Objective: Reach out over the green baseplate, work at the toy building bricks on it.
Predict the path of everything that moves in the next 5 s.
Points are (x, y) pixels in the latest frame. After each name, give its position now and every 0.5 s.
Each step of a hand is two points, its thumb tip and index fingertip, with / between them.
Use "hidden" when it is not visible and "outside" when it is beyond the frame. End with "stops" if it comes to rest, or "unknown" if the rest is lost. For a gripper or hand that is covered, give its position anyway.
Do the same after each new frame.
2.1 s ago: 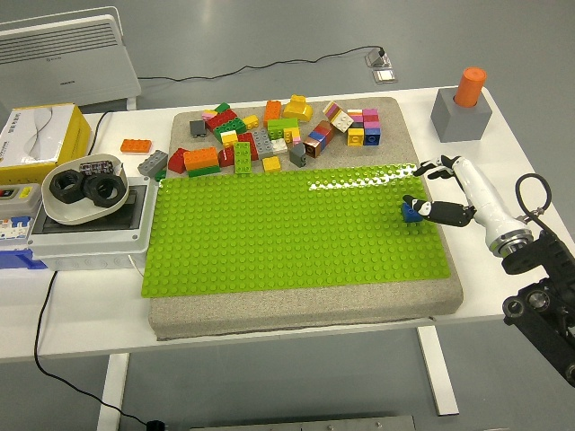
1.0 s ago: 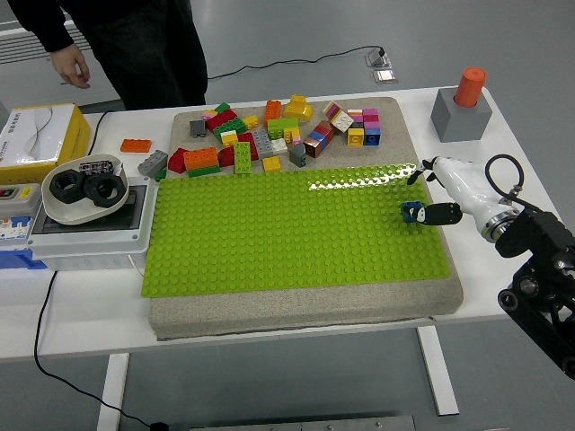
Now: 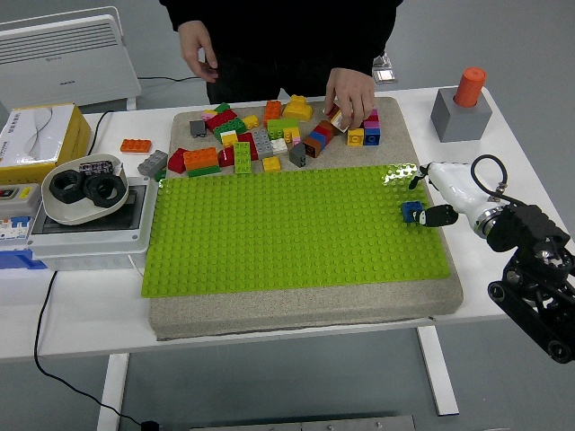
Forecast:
blue square brick: (412, 213) (412, 213) (412, 213) (412, 213) (412, 213) (412, 213) (412, 213) (412, 213) (412, 212) (396, 210) (367, 209)
multicoloured striped brick stack: (336, 115) (324, 83) (278, 26) (270, 31) (275, 29) (277, 25) (273, 6) hidden (264, 2) hidden hidden
white and yellow brick: (343, 122) (334, 75) (287, 25) (281, 31) (286, 28) (288, 23) (286, 6) hidden hidden hidden hidden
white robot hand: (412, 215)/(410, 189) (413, 215)/(411, 192) (415, 219)/(411, 196) (416, 222)/(412, 199) (415, 223)/(411, 200) (417, 224)/(412, 200) (415, 224)/(411, 201) (415, 224)/(411, 201) (414, 224)/(411, 200) (397, 222)/(394, 199) (369, 220)/(367, 198)
human hand on the left: (216, 66)/(217, 77) (264, 44)/(260, 66) (286, 15)/(288, 44) (279, 17)/(281, 47) (282, 12)/(279, 48) (279, 14)/(276, 45) (271, 10)/(277, 32) (277, 19)/(278, 30) (277, 18)/(278, 30) (284, 13)/(279, 22) (287, 7)/(279, 14)
human hand on the right: (326, 112)/(343, 127) (324, 70)/(329, 91) (288, 32)/(294, 44) (280, 19)/(286, 41) (280, 16)/(286, 41) (284, 15)/(289, 37) (280, 16)/(287, 25) (274, 5)/(277, 14) (269, 8)/(277, 13) (273, 7)/(285, 10) (281, 2)/(287, 5)

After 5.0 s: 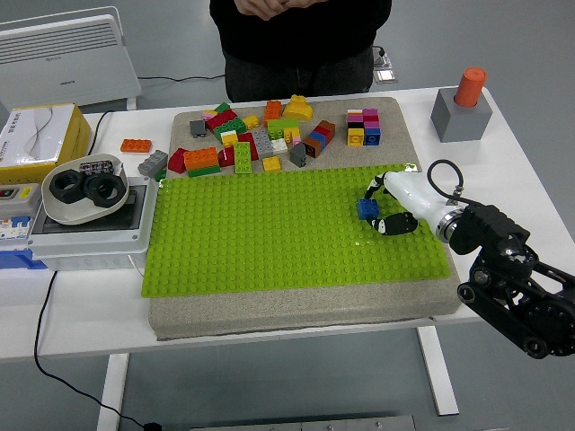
blue square brick: (367, 209) (344, 209) (335, 217) stops
multicoloured striped brick stack: hidden (291, 3) hidden hidden hidden (328, 115) stops
white and yellow brick: hidden (301, 1) hidden hidden (364, 14) hidden hidden hidden hidden hidden hidden
white robot hand: (369, 220)/(367, 198) (347, 220)/(343, 198) (337, 228)/(333, 207) (337, 228)/(333, 205) (338, 227)/(334, 204) (339, 227)/(334, 204) (339, 227)/(334, 205) (338, 228)/(334, 205) (338, 228)/(334, 204) (339, 227)/(332, 201) (332, 226)/(328, 196)
human hand on the left: (287, 7)/(279, 14) (290, 13)/(301, 33) (296, 3)/(284, 11) (314, 1)/(305, 7) (333, 44)/(323, 50) (296, 78)/(284, 88) (204, 36)/(194, 45) (106, 61)/(98, 68) (26, 87)/(18, 96) outside outside
human hand on the right: (281, 2)/(287, 5) (296, 10)/(302, 15) outside (343, 3)/(339, 17) (390, 86)/(384, 108) (396, 165)/(405, 178) (361, 101)/(369, 109) outside outside outside outside

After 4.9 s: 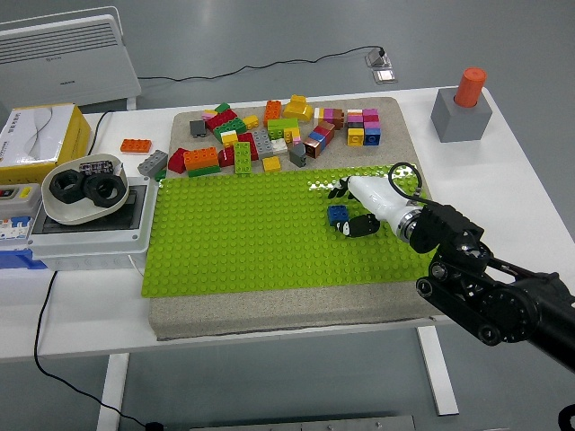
white robot hand: (334, 225)/(328, 198) (325, 228)/(331, 190) (318, 240)/(333, 207) (318, 243)/(335, 210) (318, 244)/(335, 211) (317, 245)/(334, 212) (317, 244)/(334, 211) (315, 232)/(332, 203) (324, 215)/(341, 191) (353, 199)/(365, 181) (361, 192)/(371, 177)

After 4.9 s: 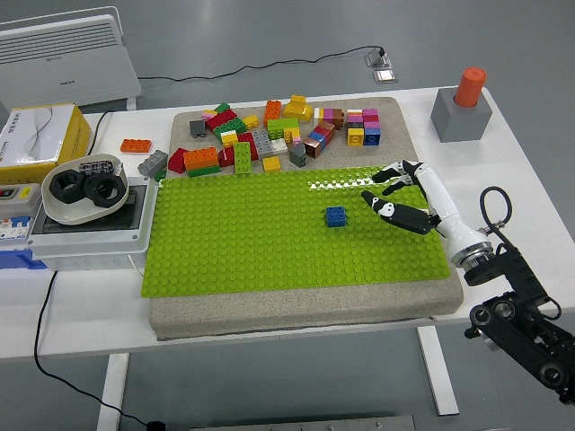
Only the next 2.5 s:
white robot hand: (362, 193)/(372, 179) (358, 188)/(367, 172) (370, 188)/(380, 174) (374, 188)/(383, 175) (370, 188)/(380, 179) (365, 191)/(375, 183)

